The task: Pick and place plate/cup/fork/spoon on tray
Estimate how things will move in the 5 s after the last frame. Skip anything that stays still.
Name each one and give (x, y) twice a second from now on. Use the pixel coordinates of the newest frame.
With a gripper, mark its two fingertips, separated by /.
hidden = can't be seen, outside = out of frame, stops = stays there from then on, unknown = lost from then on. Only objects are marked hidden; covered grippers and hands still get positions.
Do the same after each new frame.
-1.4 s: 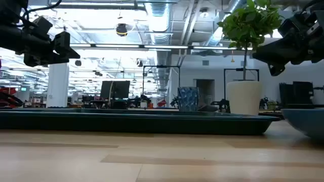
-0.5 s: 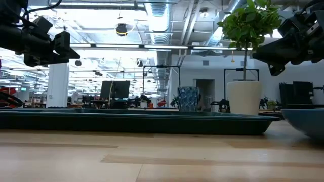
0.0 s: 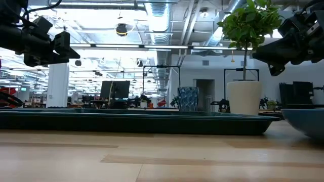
robot's left gripper: (70, 60)/(80, 57) (70, 61)/(80, 56) (79, 62)/(85, 49) (81, 56)/(85, 42) (83, 60)/(87, 45) (87, 33)/(90, 17) (78, 58)/(89, 53) (56, 83)/(67, 87) (63, 95)/(71, 99) (55, 107)/(65, 110) (50, 115)/(61, 117)
robot's right gripper: (257, 52)/(253, 58) (256, 34)/(251, 41) (257, 20)/(252, 28) (256, 20)/(251, 29) (257, 20)/(252, 28) (257, 20)/(252, 28) (254, 25)/(250, 32) (254, 28)/(250, 36) (254, 30)/(250, 37) (253, 34)/(250, 41) (253, 35)/(250, 42)

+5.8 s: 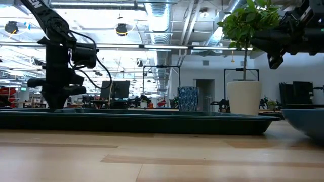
metal spoon with wooden handle: hidden (71, 89) (108, 35) (124, 14) (132, 5) (134, 2) (135, 3) (138, 6) (150, 8) (180, 39) (204, 77)
robot's left gripper: (59, 113)/(60, 113) (80, 88)/(81, 88) (118, 31)/(119, 30) (126, 7)/(127, 6) (135, 3)/(136, 1) outside outside outside (137, 4)/outside (122, 20)/(126, 6) (115, 26)/(119, 13)
robot's right gripper: (253, 35)/(250, 42) (252, 26)/(249, 34) outside/(241, 7) outside outside outside/(148, 2) outside/(141, 8) (139, 8)/(142, 11) (153, 15)/(153, 15) (208, 42)/(208, 42) (242, 88)/(242, 88)

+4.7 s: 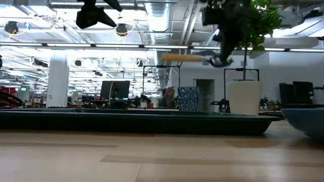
metal spoon with wooden handle: (195, 59) (210, 88) (222, 109) (217, 114) (212, 116) stops
robot's left gripper: (116, 25)/(121, 11) (115, 26)/(119, 13) (115, 26)/(119, 13) (115, 27)/(120, 15) (115, 27)/(119, 15) (115, 28)/(119, 15) (110, 21)/(113, 7) (102, 10)/outside (104, 10)/outside stops
robot's right gripper: (223, 63)/(223, 63) (236, 89)/(236, 89) (222, 98)/(222, 98) (212, 108)/(212, 108) (209, 110)/(203, 111) (206, 102)/(196, 102) (199, 74)/(195, 82) (244, 39)/(239, 44) (189, 71)/(191, 76) (196, 114)/(198, 116) (201, 117)/(202, 118)

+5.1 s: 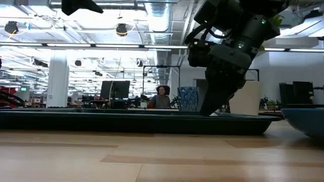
robot's left gripper: (104, 11)/outside (104, 11)/outside (104, 11)/outside (101, 18)/(106, 8) (89, 58)/(98, 57) (85, 84)/(94, 84) (82, 108)/(92, 108) (86, 107)/(93, 107) (82, 108)/(93, 108) (81, 109)/(92, 109) (81, 111)/(92, 112)
robot's right gripper: (201, 116)/(202, 117) (209, 121)/(209, 122) (209, 102)/(209, 105) (240, 72)/(239, 76) (245, 72)/(244, 76) (247, 70)/(245, 74) (246, 70)/(244, 74) (244, 65)/(241, 70) (242, 66)/(240, 70) (240, 62)/(238, 67) (242, 59)/(239, 64)

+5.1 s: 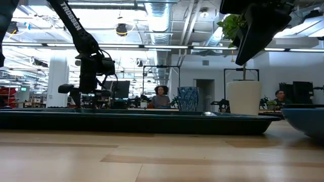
fork with red handle: hidden hidden hidden hidden hidden hidden hidden hidden hidden (88, 103) (97, 83)
robot's left gripper: (81, 111)/(91, 112) (84, 112)/(86, 112) (87, 112)/(87, 112) (97, 104)/(98, 104) (98, 103)/(98, 103) (94, 108)/(104, 108) (94, 115)/(100, 115) (93, 115)/(94, 115) (88, 115)/(88, 115) (92, 106)/(93, 107) (104, 82)/(105, 82)
robot's right gripper: (242, 59)/(239, 64) (243, 58)/(239, 63) (241, 56)/(237, 62) (235, 53)/(232, 59) (233, 53)/(230, 59) (231, 51)/(228, 57) (231, 51)/(228, 57) (228, 51)/(226, 57) (228, 51)/(226, 57) (226, 50)/(224, 55) (223, 49)/(221, 55)

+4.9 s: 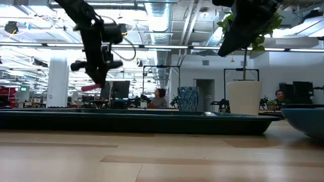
fork with red handle: (96, 86) (99, 69) (103, 69) (136, 87) (164, 105) (177, 112) (182, 115) stops
robot's left gripper: (102, 88)/(103, 88) (107, 71)/(108, 71) (112, 66)/(113, 65) (141, 89)/(142, 88) (169, 105)/(171, 105) (180, 115)/(182, 115) (181, 115)/(189, 114) (180, 107)/(198, 105) (150, 48)/(165, 46) outside outside
robot's right gripper: (223, 50)/(221, 55) (215, 42)/(214, 49) (223, 46)/(222, 53) (260, 59)/(257, 65) (319, 60)/(309, 67) outside/(315, 65) (322, 59)/(311, 65) (306, 58)/(297, 63) (236, 57)/(235, 61) (189, 98)/(193, 99) (184, 107)/(191, 108)

